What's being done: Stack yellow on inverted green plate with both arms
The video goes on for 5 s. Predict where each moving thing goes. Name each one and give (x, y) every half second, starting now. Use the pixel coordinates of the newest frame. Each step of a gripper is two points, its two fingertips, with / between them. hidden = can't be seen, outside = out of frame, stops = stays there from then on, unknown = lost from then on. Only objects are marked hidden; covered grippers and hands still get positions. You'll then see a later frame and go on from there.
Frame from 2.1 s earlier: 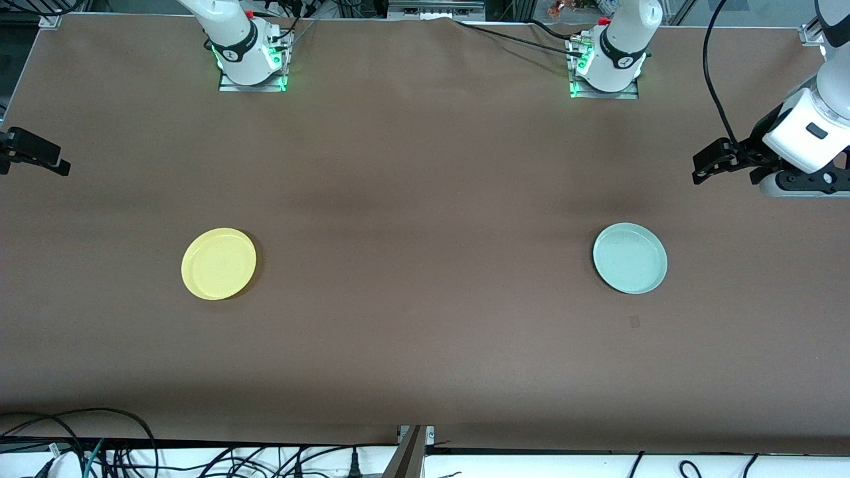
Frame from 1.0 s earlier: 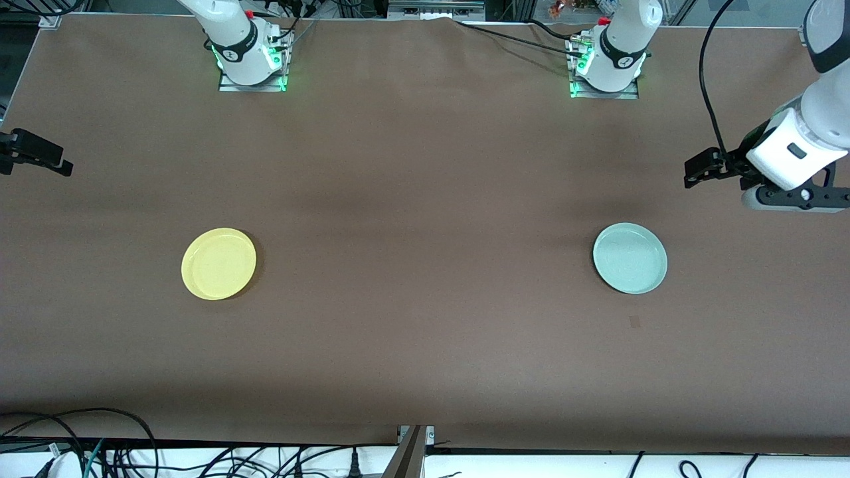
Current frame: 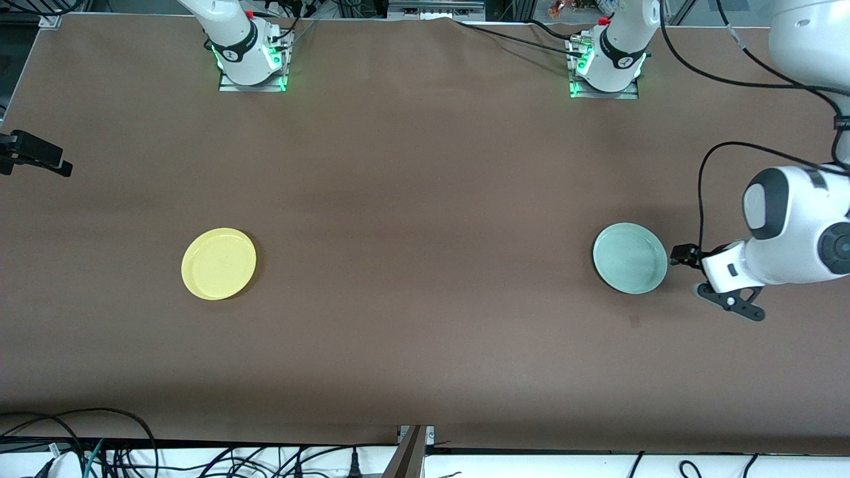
green plate: (630, 258) (630, 258) (630, 258) (630, 258) (642, 269) (617, 261) (575, 230) (552, 215) (540, 210) (516, 218) (505, 211)
robot's left gripper: (674, 261)/(711, 278) (657, 262)/(690, 278) (647, 265)/(672, 277) (658, 272)/(661, 274) (682, 287)/(683, 287) (665, 281)/(666, 282) (604, 239)/(605, 240) (559, 216)/(559, 216) (543, 204)/(543, 204) (519, 205)/(519, 205) (498, 196)/(498, 196)

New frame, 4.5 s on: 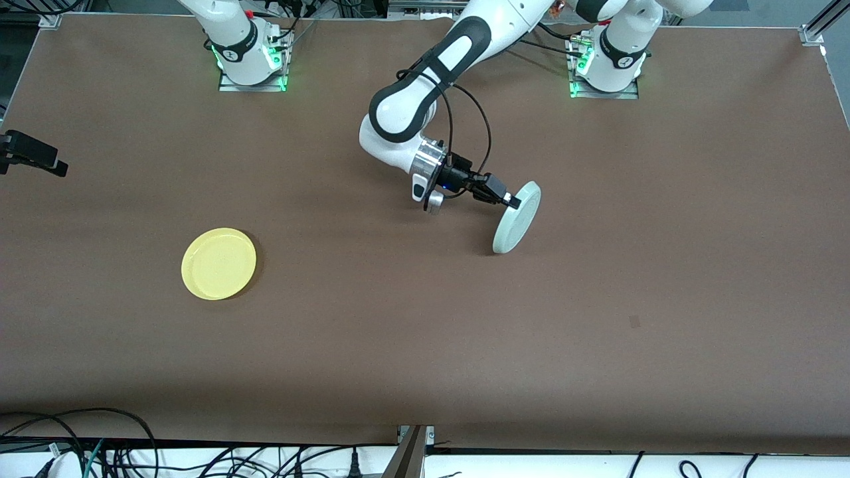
green plate: (517, 218) (505, 211) (494, 205) (483, 198) (484, 198) (487, 200) (487, 202) (481, 201) (468, 200) (457, 208) (457, 208)
robot's left gripper: (520, 205)/(520, 205) (498, 196)/(499, 196) (487, 193)/(488, 192) (483, 180)/(483, 179) (486, 181)/(486, 181) (488, 184)/(489, 183) (488, 185)/(488, 184) (482, 185)/(484, 181) (454, 174)/(468, 165) (429, 186)/(456, 185) (497, 236)/(538, 244)
robot's right gripper: (8, 168)/(63, 171) (8, 168)/(63, 171) (4, 168)/(59, 171) (4, 168)/(58, 172) (4, 168)/(58, 172) (4, 168)/(58, 172) (4, 168)/(58, 172) (4, 168)/(58, 172) (4, 168)/(58, 172) (3, 168)/(58, 172) (17, 188)/(69, 192)

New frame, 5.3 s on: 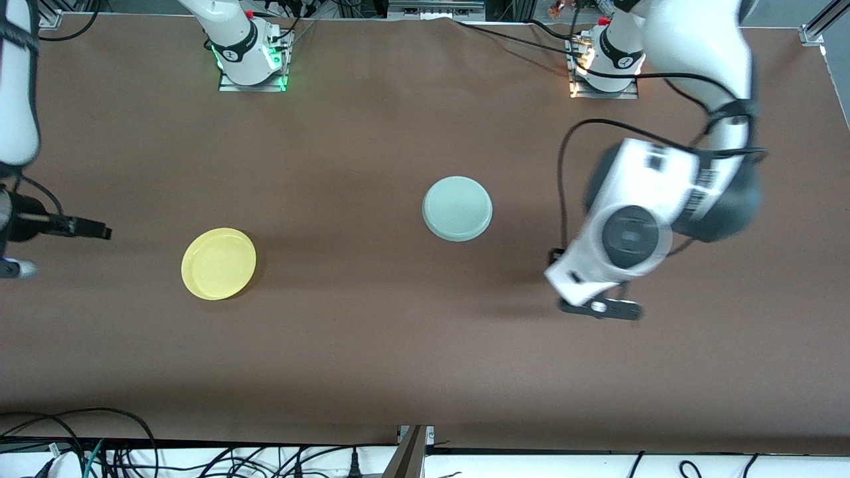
yellow plate: (218, 263) (218, 263) (218, 263) (218, 263) (218, 263) (223, 273) (312, 266) (393, 256) (418, 237) (444, 218) (459, 205)
robot's left gripper: (564, 262)/(612, 267) (658, 260)/(709, 255) (690, 212)/(744, 209) (692, 192)/(743, 188) (697, 189)/(747, 184) (699, 189)/(749, 185) (696, 180)/(747, 176) (692, 175)/(743, 172) (692, 174)/(744, 172) (699, 174)/(751, 171) (700, 174)/(752, 171)
robot's right gripper: (62, 229)/(107, 234) (118, 259)/(153, 265) (152, 257)/(182, 262) (168, 258)/(194, 261) (181, 261)/(187, 261) (187, 270)/(187, 270) (258, 269)/(259, 269) (363, 250)/(364, 250) (410, 223)/(410, 223) (425, 205)/(426, 206) (425, 199)/(426, 199)

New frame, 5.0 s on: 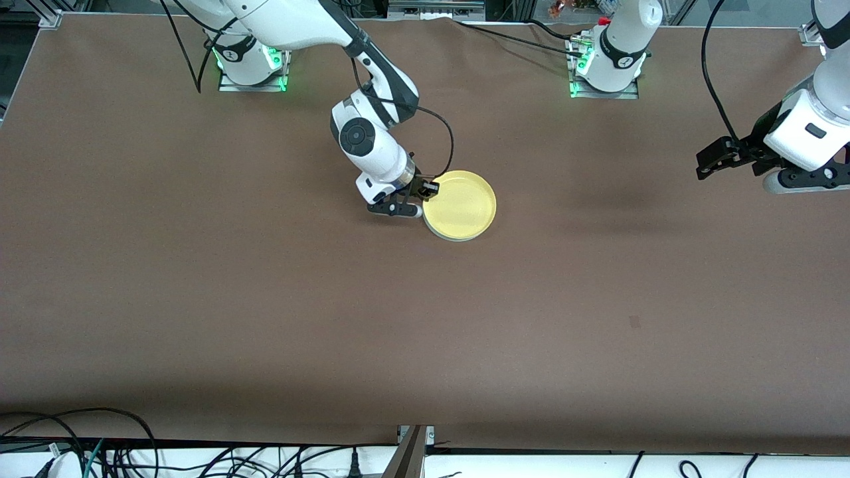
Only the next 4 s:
robot's right gripper: (426, 199)/(426, 199) (425, 192)/(425, 192) (427, 191)/(427, 191) (422, 196)/(423, 196) (409, 203)/(431, 206) (320, 229)/(361, 234) (215, 246)/(260, 244) (100, 202)/(148, 203) (18, 138)/(73, 142)

